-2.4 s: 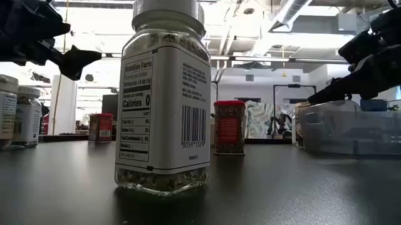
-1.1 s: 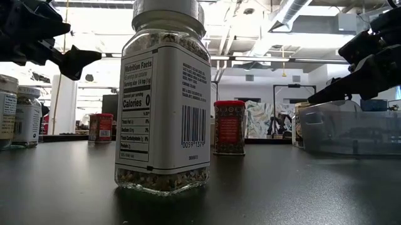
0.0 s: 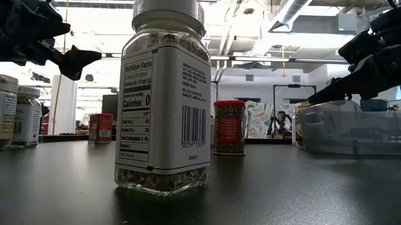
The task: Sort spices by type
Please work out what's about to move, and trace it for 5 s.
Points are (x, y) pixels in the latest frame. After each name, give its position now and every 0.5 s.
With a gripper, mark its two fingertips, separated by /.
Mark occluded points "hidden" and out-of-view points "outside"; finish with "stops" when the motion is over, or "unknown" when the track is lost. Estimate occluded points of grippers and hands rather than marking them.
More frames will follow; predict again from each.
robot's left gripper: (96, 66)/(66, 45) (97, 65)/(68, 43) (104, 46)/(86, 22) (142, 28)/(137, 6) (174, 42)/(169, 26) (171, 49)/(166, 35) (168, 52)/(160, 39) (152, 70)/(149, 59) (109, 91)/(121, 86) (98, 92)/(110, 89) (104, 84)/(115, 82)

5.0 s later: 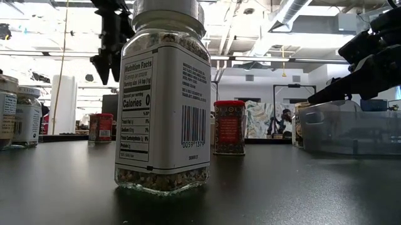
robot's left gripper: (104, 84)/(115, 82) (91, 88)/(111, 90) (91, 104)/(116, 106) (90, 105)/(116, 107) (92, 105)/(117, 106) (92, 115)/(117, 118) (91, 115)/(116, 118) (88, 115)/(112, 118) (92, 115)/(108, 117) (95, 115)/(111, 118) (116, 108)/(128, 109)

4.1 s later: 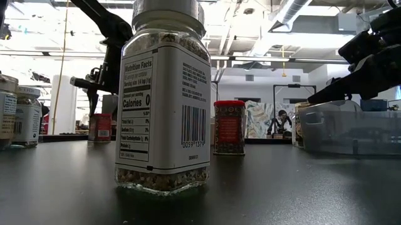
robot's left gripper: (92, 115)/(107, 117) (96, 115)/(112, 119) (125, 102)/(137, 102) (179, 57)/(186, 53) (204, 78)/(205, 77) (197, 99)/(197, 99) (198, 98)/(199, 98) (206, 67)/(209, 65) (175, 48)/(182, 47) (199, 42)/(210, 38) (194, 51)/(214, 44)

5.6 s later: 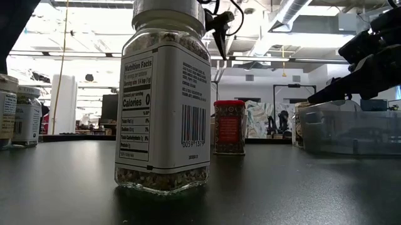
robot's left gripper: (201, 72)/(224, 62) (204, 94)/(227, 85) (202, 120)/(225, 115) (198, 129)/(222, 126) (198, 136)/(222, 134) (202, 135)/(220, 133) (206, 106)/(224, 102) (191, 50)/(210, 46) (166, 54)/(188, 47) (168, 39)/(185, 31) (155, 42)/(166, 42)
robot's right gripper: (324, 93)/(308, 103) (324, 93)/(308, 103) (324, 94)/(308, 103) (325, 94)/(308, 103) (324, 94)/(308, 103) (324, 94)/(308, 103) (324, 94)/(308, 103) (324, 94)/(308, 103) (324, 94)/(308, 103) (312, 64)/(302, 86) (265, 8)/(265, 35)

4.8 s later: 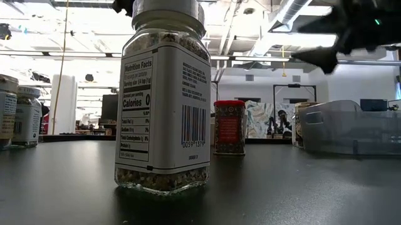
robot's left gripper: (163, 30)/(176, 27) (155, 52)/(163, 48) (165, 57)/(173, 60) (165, 53)/(173, 56) (167, 47)/(175, 50) (168, 45)/(176, 48) (168, 46)/(177, 49) (167, 49)/(176, 53) (164, 44)/(175, 47) (153, 46)/(165, 43) (146, 59)/(161, 53)
robot's right gripper: (292, 26)/(287, 53) (221, 8)/(232, 32) (182, 21)/(198, 39) (168, 30)/(184, 51) (169, 31)/(183, 50) (170, 32)/(182, 48) (171, 34)/(181, 47) (171, 34)/(181, 48) (180, 42)/(190, 54) (212, 64)/(218, 71) (224, 89)/(224, 95)

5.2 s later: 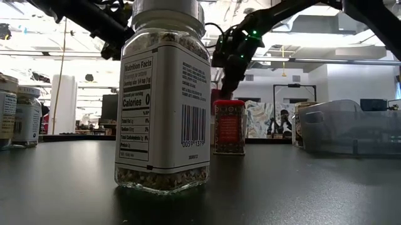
red spice tin: (221, 103) (217, 107) (220, 125) stops
robot's left gripper: (145, 60)/(160, 54) (145, 61)/(161, 53) (145, 61)/(161, 53) (145, 61)/(161, 53) (144, 62)/(160, 54) (144, 63)/(160, 56) (144, 63)/(160, 56) (144, 63)/(160, 56) (144, 63)/(160, 56) (143, 64)/(159, 56) (141, 67)/(157, 61)
robot's right gripper: (220, 95)/(219, 100) (219, 100)/(217, 103) (224, 117)/(221, 119) (225, 118)/(223, 119) (224, 118)/(222, 119) (224, 118)/(222, 119) (225, 106)/(223, 108) (237, 68)/(243, 75) (279, 79)/(291, 85) (296, 90)/(311, 94) (296, 104)/(311, 107)

